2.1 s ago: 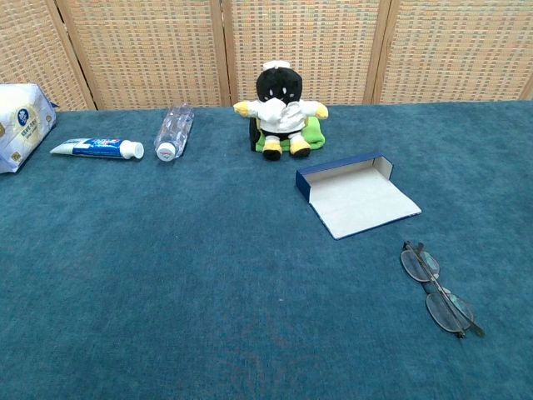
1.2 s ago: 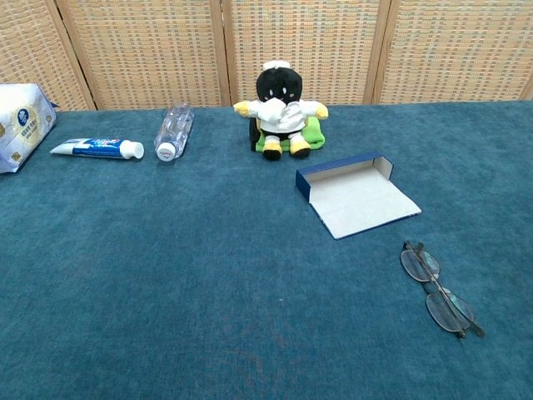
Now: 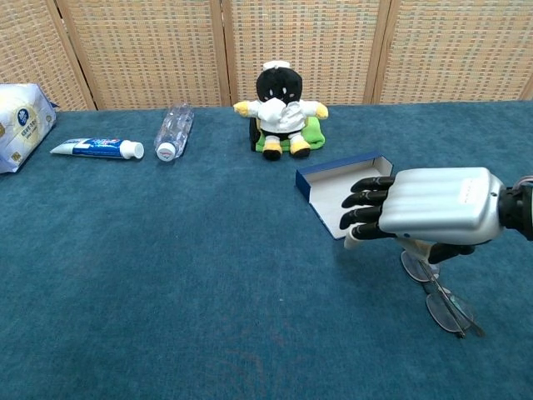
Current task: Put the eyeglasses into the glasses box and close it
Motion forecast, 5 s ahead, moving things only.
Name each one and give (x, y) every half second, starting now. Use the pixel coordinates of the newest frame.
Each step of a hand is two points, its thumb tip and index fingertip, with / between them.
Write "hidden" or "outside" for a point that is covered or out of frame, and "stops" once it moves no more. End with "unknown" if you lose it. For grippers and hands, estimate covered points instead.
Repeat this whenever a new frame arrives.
dark-framed eyeglasses: (439, 289) (440, 290) (450, 291) (456, 291) (456, 291) (456, 291) (456, 291) (458, 290) (452, 281) (426, 253) (386, 208)
five-fingered robot hand: (399, 241)/(348, 247) (429, 239)/(399, 252) (465, 238)/(448, 253) (510, 234)/(498, 250) (511, 261)/(446, 226) (473, 297)/(421, 274) (466, 297)/(434, 283) (463, 294)/(448, 284) (456, 284)/(453, 276) (432, 251)/(431, 245) (391, 203)/(389, 197)

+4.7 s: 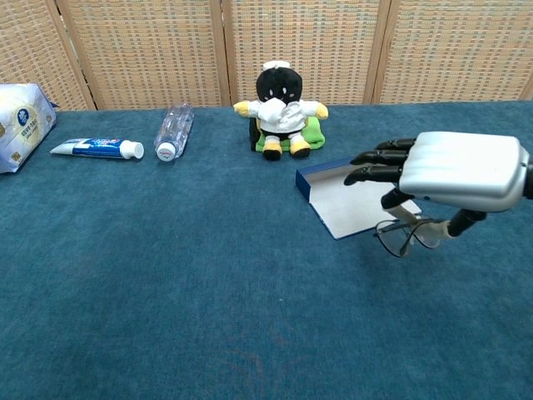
dark-framed eyeglasses: (409, 235) (370, 190) (351, 164) (365, 178) (368, 194) (355, 192) (349, 188) stops
five-fingered robot hand: (416, 229)/(415, 223) (374, 185)/(372, 180) (352, 160)/(349, 156) (366, 173)/(362, 170) (368, 189)/(364, 185) (363, 185)/(323, 163) (359, 179)/(295, 138) (356, 178)/(294, 122) (390, 149)/(351, 146) (379, 148)/(345, 149) (367, 149)/(338, 153)

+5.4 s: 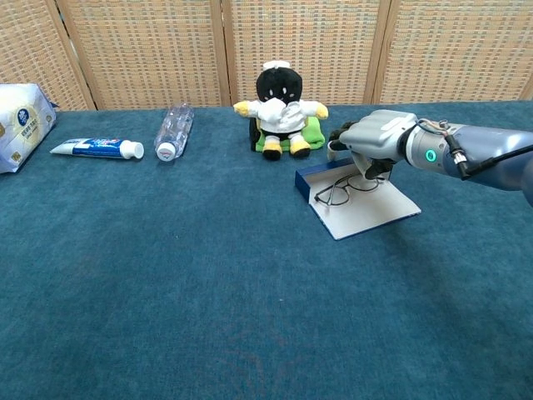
dark-framed eyeglasses: (349, 188) (368, 196) (379, 203) (381, 205) (381, 205) (381, 205) (381, 205) (381, 205) (381, 201) (380, 193) (380, 190)
blue glasses box: (356, 195) (374, 206) (384, 216) (386, 219) (386, 219) (386, 219) (386, 219) (386, 218) (384, 211) (382, 198) (383, 195)
five-fingered robot hand: (355, 156)/(331, 160) (378, 158)/(367, 168) (394, 154)/(383, 163) (395, 191)/(363, 165) (392, 246)/(344, 191) (388, 263)/(345, 219) (383, 260)/(348, 224) (385, 261)/(351, 227) (383, 247)/(355, 220) (379, 221)/(359, 202) (380, 209)/(371, 193)

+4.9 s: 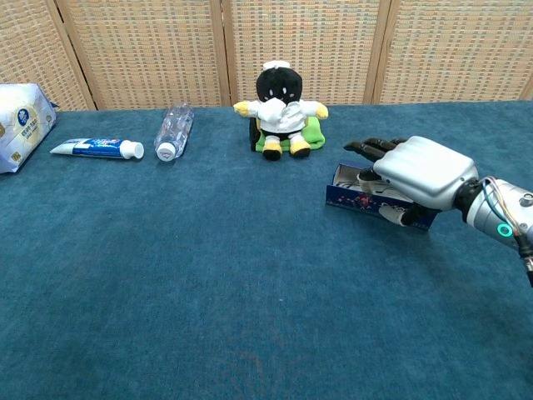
dark-framed eyeglasses: (379, 190) (379, 196) (375, 208) (380, 225) (377, 228) (363, 219) (348, 210) (337, 206) hidden hidden hidden
blue glasses box: (382, 196) (384, 197) (384, 203) (387, 226) (381, 234) (367, 221) (350, 210) (337, 203) (333, 199) stops
five-fingered robot hand: (380, 210)/(367, 193) (388, 204)/(384, 191) (401, 198)/(401, 187) (414, 229)/(409, 218) (411, 243)/(403, 231) (393, 226)/(385, 214) (372, 207)/(363, 195) (352, 196)/(343, 182) (340, 185)/(330, 171) (336, 180)/(278, 136) (351, 197)/(291, 153)

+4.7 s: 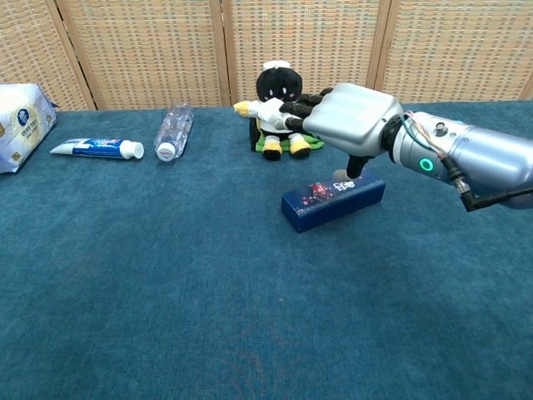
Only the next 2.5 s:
five-fingered robot hand: (334, 174)/(276, 126) (363, 212)/(301, 172) (358, 214)/(309, 182) (354, 211)/(318, 184) (376, 200)/(325, 147) (398, 188)/(330, 111)

